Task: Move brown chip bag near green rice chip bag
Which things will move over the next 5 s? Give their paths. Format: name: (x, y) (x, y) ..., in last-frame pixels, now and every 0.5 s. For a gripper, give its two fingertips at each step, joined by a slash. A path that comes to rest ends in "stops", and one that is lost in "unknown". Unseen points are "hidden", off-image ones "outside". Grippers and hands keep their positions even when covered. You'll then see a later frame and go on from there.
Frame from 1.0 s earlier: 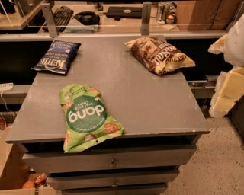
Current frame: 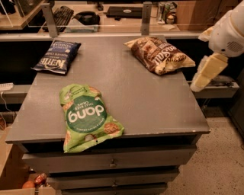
brown chip bag: (159, 56) (159, 56) (159, 56) (158, 55) (156, 51) (156, 46) (157, 41) (148, 45) (139, 48) (126, 59) (118, 71)
robot gripper: (199, 37)/(194, 90) (192, 29)/(182, 73) (185, 31)/(171, 66) (176, 38)/(162, 66) (165, 46)/(157, 67) (162, 46)/(159, 56) (164, 34)/(163, 39) (156, 37)/(154, 42) (147, 40)/(145, 46) (137, 50)/(135, 56) (132, 61)/(130, 68)

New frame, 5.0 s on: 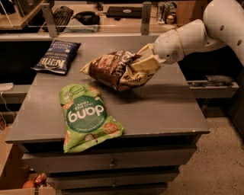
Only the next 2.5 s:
brown chip bag: (118, 71) (116, 77) (114, 83) (115, 86) stops
robot gripper: (132, 61)/(130, 68) (132, 68)/(130, 75) (132, 75)/(130, 82) (128, 70)/(133, 92) (130, 53)/(148, 98) (139, 36)/(154, 85)

